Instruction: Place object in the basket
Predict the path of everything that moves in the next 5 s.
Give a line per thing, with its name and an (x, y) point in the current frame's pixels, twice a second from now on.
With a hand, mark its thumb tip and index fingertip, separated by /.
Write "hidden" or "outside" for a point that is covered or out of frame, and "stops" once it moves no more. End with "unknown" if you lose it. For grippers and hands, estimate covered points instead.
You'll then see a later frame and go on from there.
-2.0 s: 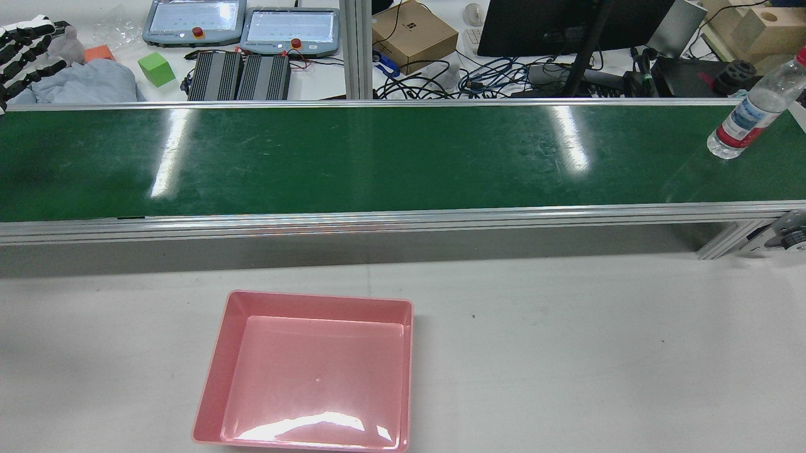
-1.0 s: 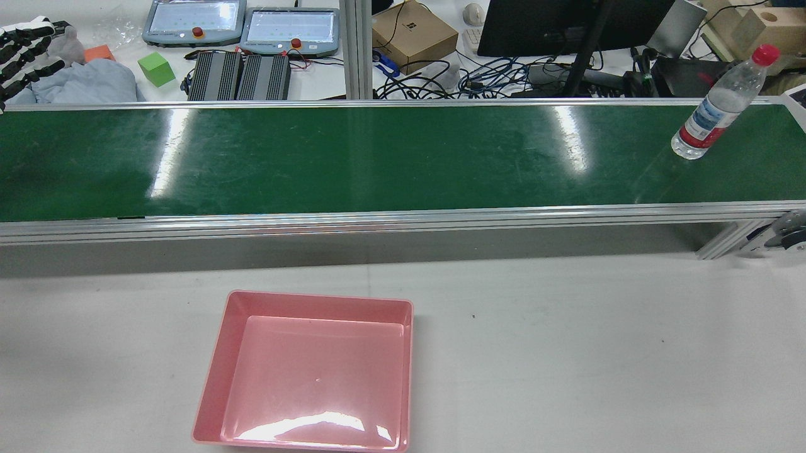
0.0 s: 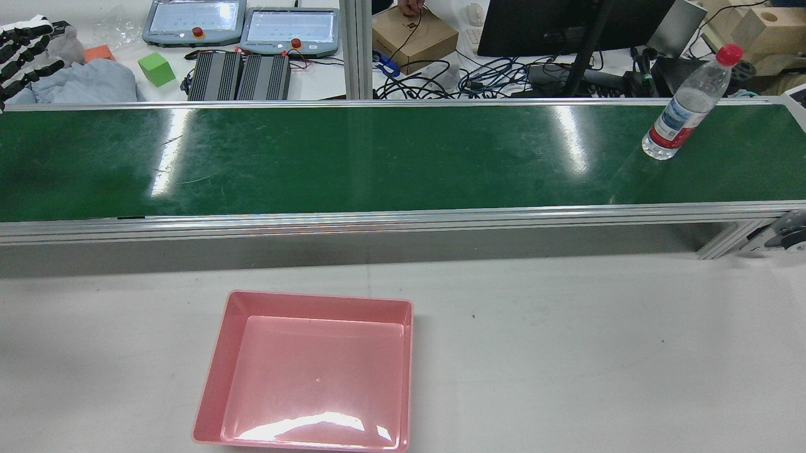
clear water bottle with red cap: (688, 107) (673, 107) (655, 107) (636, 106) (619, 106) (599, 106) (581, 106) (563, 106) (553, 106) (527, 106) (508, 106)

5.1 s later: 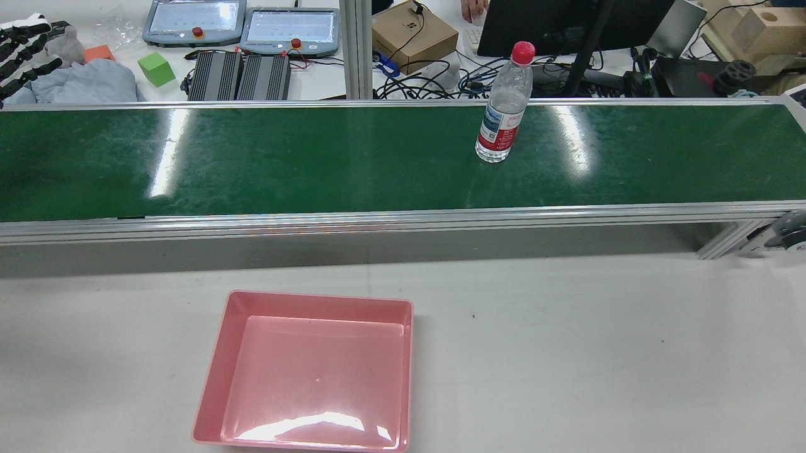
clear water bottle with red cap: (505, 106) (480, 106) (461, 106) (442, 106) (433, 106) (415, 106) (385, 106) (376, 106) (350, 106) (327, 106) (309, 107)
five-fingered robot hand: (0, 109)/(49, 26) (5, 111)/(55, 30) (5, 111)/(55, 30) (5, 112)/(55, 30) (5, 112)/(55, 30) (8, 112)/(57, 30) (111, 136)/(150, 60) (122, 139)/(159, 65) (154, 136)/(184, 61) (180, 129)/(203, 51) (194, 126)/(212, 44)

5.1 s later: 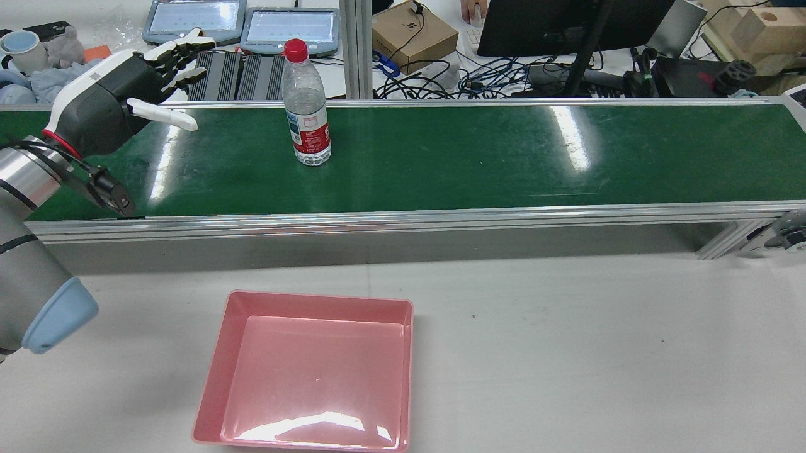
clear water bottle with red cap: (306, 107) (287, 107) (261, 107) (244, 107) (223, 108) (211, 111) (195, 115) (199, 133) (215, 198) (222, 218) (247, 276)
five-fingered robot hand: (196, 126)/(214, 43) (207, 122)/(223, 38) (221, 121)/(236, 42) (223, 123)/(238, 44) (232, 130)/(245, 56) (234, 132)/(246, 85) (207, 120)/(224, 111) (211, 140)/(230, 129) (228, 211)/(249, 193) (236, 233)/(258, 213) (257, 294)/(308, 247)

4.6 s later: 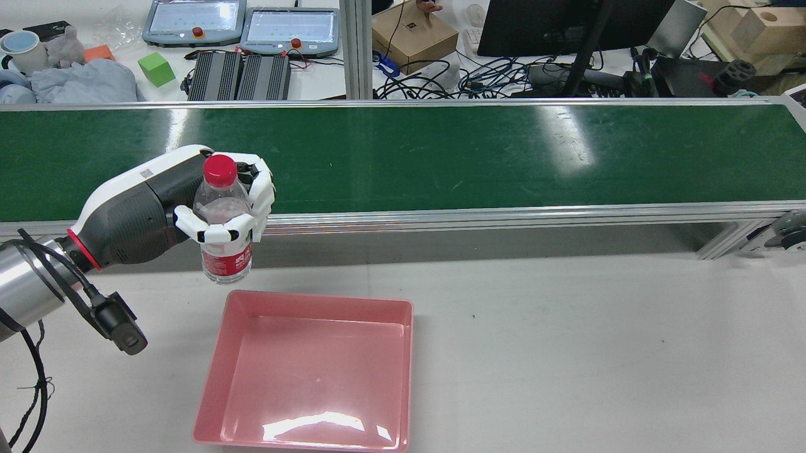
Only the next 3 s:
clear water bottle with red cap: (223, 220) (252, 289) (304, 340) (342, 357) stops
five-fingered robot hand: (237, 235)/(259, 215) (262, 308)/(319, 255) (244, 343)/(334, 274) (213, 334)/(321, 267) stops

